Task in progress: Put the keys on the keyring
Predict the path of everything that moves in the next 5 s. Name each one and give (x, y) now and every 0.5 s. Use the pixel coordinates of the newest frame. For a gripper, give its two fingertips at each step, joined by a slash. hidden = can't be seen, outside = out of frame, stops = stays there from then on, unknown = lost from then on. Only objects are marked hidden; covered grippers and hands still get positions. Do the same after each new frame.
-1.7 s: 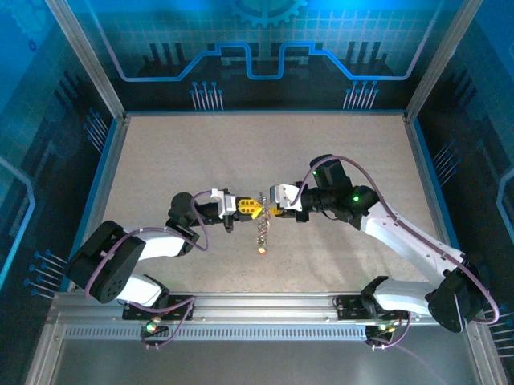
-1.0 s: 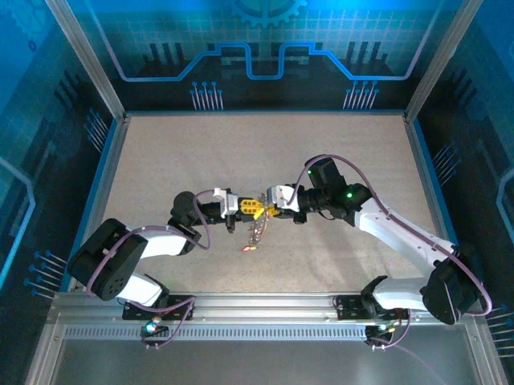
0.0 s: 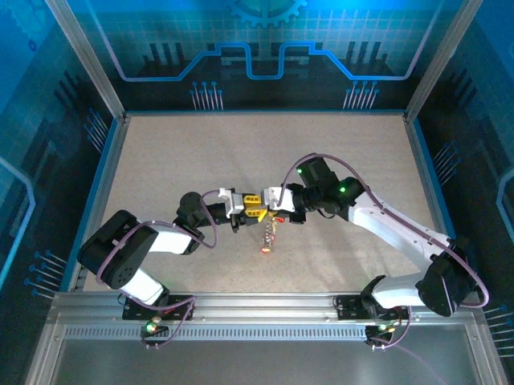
robot's left gripper: (266, 203)/(267, 211) (266, 206)/(267, 209) (264, 204)/(264, 205) (263, 200)/(263, 201) (264, 200)/(264, 200) (267, 201)/(267, 202) (268, 200)/(268, 201) (268, 195)/(269, 204) (270, 200)/(270, 202) (269, 199)/(269, 200) (267, 196)/(267, 196)
robot's right gripper: (270, 211)/(270, 211) (269, 209)/(269, 209) (272, 208)/(272, 204) (270, 206)/(269, 201) (270, 205)/(270, 201) (270, 205)/(270, 200) (271, 202)/(271, 202) (273, 202)/(273, 202) (276, 201)/(276, 201) (276, 201)/(276, 200) (271, 198)/(271, 197)

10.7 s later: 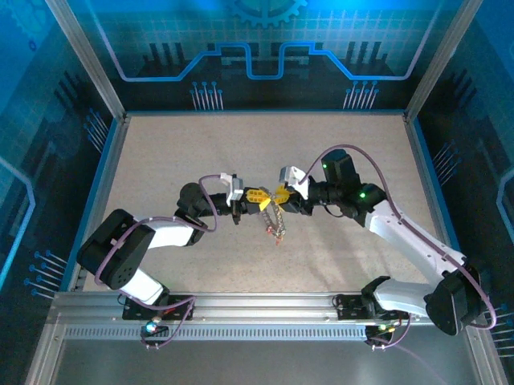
robot's right gripper: (275, 200)/(277, 194) (274, 200)/(274, 196) (272, 205)/(272, 205) (274, 204)/(274, 204) (273, 205)/(273, 204) (275, 207)/(276, 201) (273, 204)/(273, 199) (272, 206)/(272, 200) (276, 205)/(276, 197) (274, 206)/(274, 200) (272, 206)/(272, 204)

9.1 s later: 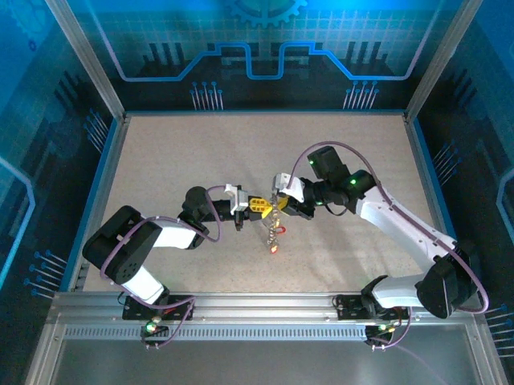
robot's right gripper: (280, 207)/(280, 205) (280, 206)/(280, 206) (279, 207)/(279, 207) (284, 214)/(286, 206) (284, 214)/(287, 202) (281, 224)/(282, 208) (277, 225)/(279, 210) (276, 226)/(277, 210) (275, 229)/(274, 214) (275, 224)/(275, 221) (277, 218)/(277, 218)

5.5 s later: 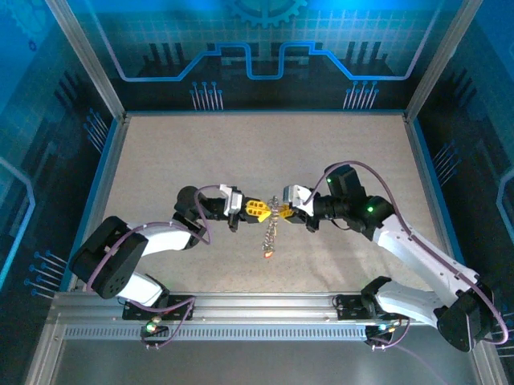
large metal keyring with tagged keys: (271, 225) (270, 224) (274, 216) (286, 202) (290, 192) (264, 200) (265, 209) (268, 215) (280, 207) (284, 204) (285, 204)
robot's left gripper: (270, 211)/(270, 212) (267, 206)/(267, 206) (263, 196)/(264, 207) (235, 181)/(246, 195) (206, 178)/(227, 187) (179, 172)/(204, 176) (165, 175)/(192, 175) (167, 180)/(194, 179) stops
robot's right gripper: (281, 212)/(281, 212) (277, 203)/(277, 202) (286, 187)/(286, 186) (297, 160)/(297, 160) (296, 154)/(296, 153) (261, 182)/(261, 181) (265, 201)/(264, 201) (293, 185)/(292, 185) (308, 180)/(308, 180) (319, 183)/(319, 183) (322, 191)/(321, 175)

